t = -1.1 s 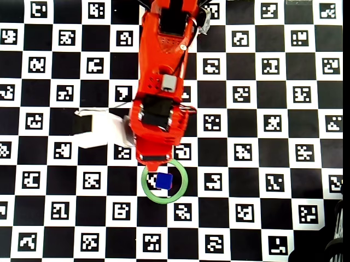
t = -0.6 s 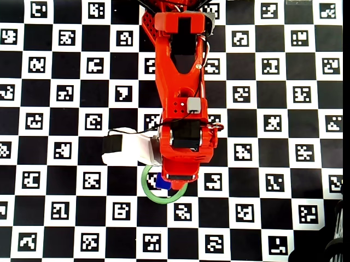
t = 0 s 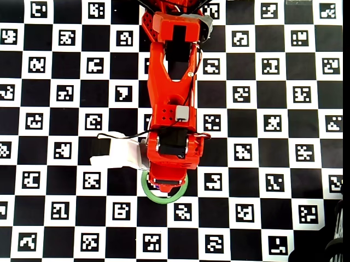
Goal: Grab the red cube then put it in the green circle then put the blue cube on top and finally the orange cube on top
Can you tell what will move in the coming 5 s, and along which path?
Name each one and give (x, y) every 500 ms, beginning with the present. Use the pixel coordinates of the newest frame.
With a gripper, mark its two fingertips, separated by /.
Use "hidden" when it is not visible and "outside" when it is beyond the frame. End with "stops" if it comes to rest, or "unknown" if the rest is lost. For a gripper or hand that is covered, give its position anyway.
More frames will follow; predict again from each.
red robot gripper: (167, 171)/(165, 187) (157, 172)/(154, 188) (159, 172)/(157, 189) (166, 173)/(165, 190) (172, 176)/(171, 192) (168, 176)/(167, 192) (166, 175)/(165, 192) (165, 174)/(163, 199) (164, 173)/(161, 206) (160, 157)/(160, 179) (157, 142)/(158, 152)

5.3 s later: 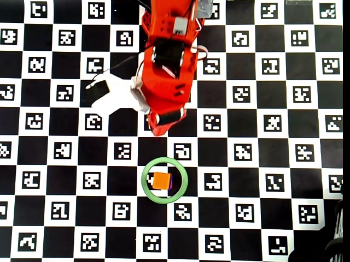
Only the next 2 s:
red robot gripper: (155, 133)/(157, 136) (168, 121)/(172, 122) (173, 112)/(178, 113) (174, 100)/(178, 100) (171, 95)/(175, 96)

